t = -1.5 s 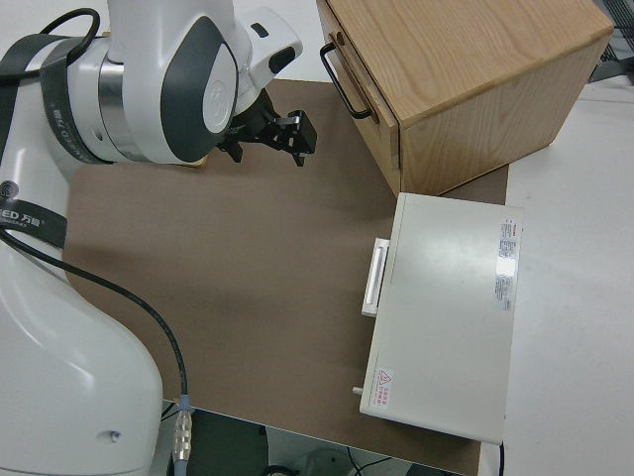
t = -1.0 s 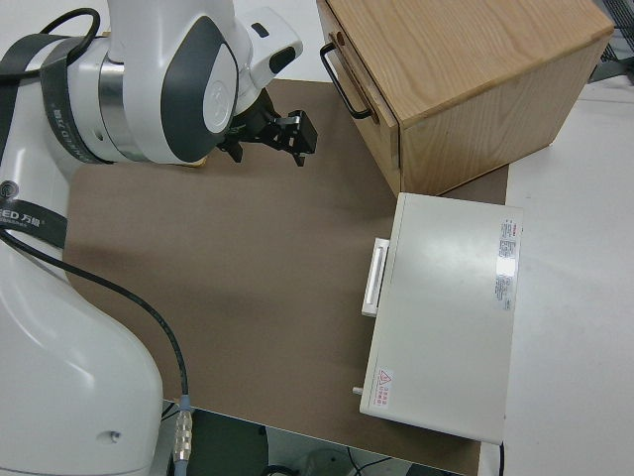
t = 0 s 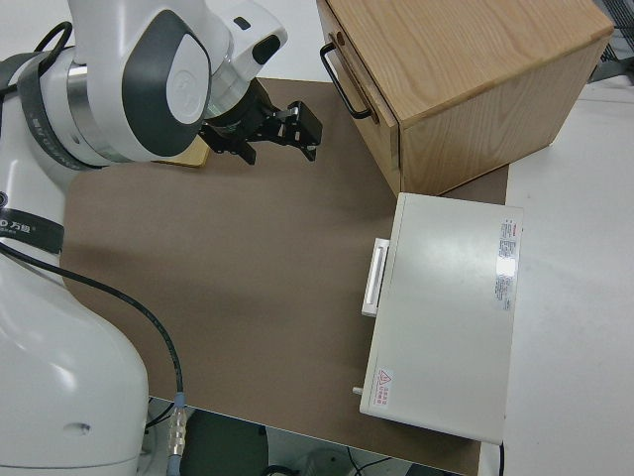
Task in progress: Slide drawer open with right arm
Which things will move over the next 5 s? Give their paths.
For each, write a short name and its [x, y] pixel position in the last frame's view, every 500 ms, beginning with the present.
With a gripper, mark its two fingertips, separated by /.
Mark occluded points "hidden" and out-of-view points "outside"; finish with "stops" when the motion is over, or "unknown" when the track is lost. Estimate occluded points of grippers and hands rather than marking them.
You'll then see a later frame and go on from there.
black two-finger gripper: [312, 160]/[252, 164] [310, 130]/[264, 151] [307, 100]/[276, 139] [295, 80]/[277, 124] [280, 62]/[276, 110] [276, 58]/[280, 104] [272, 56]/[284, 99] [298, 54]/[307, 95] [320, 51]/[327, 90] [334, 48]/[338, 82] [340, 53]/[343, 71]

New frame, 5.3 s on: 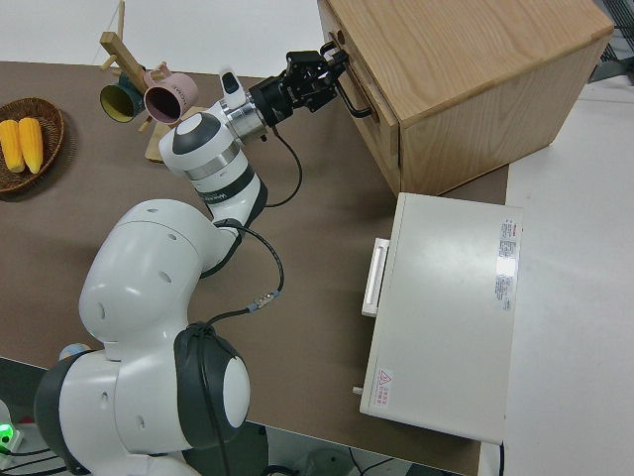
wooden drawer with black handle: [421, 59] [420, 60] [415, 62] [398, 70] [374, 80] [350, 91] [331, 100] [313, 108] [297, 115] stops
small green carton: hidden hidden hidden hidden hidden [318, 121] [303, 128] [283, 137] [267, 145] stops
black two-finger gripper: [345, 56]/[346, 64] [343, 56]/[344, 65] [338, 58]/[339, 67] [320, 66]/[321, 75] [294, 76]/[295, 85] [268, 87]/[270, 96] [247, 97]/[249, 106] [227, 107]/[229, 116] [208, 115]/[211, 125] [194, 112]/[203, 132] [180, 110]/[194, 139]

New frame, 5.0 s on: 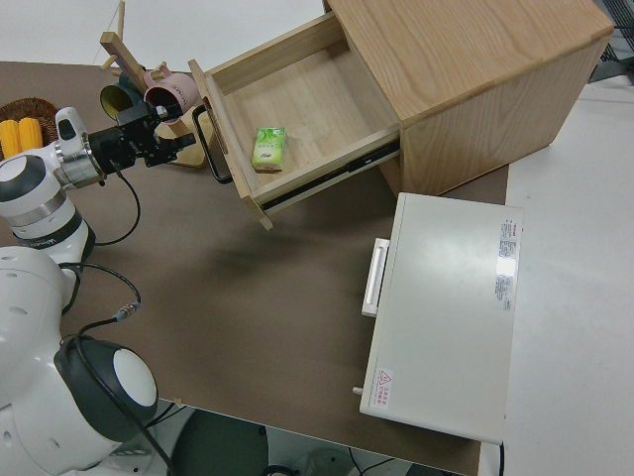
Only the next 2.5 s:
black two-finger gripper: [180, 110]/[194, 139] [180, 111]/[184, 130] [179, 112]/[174, 120] [249, 127]/[212, 129] [312, 142]/[250, 140] [329, 152]/[268, 150]

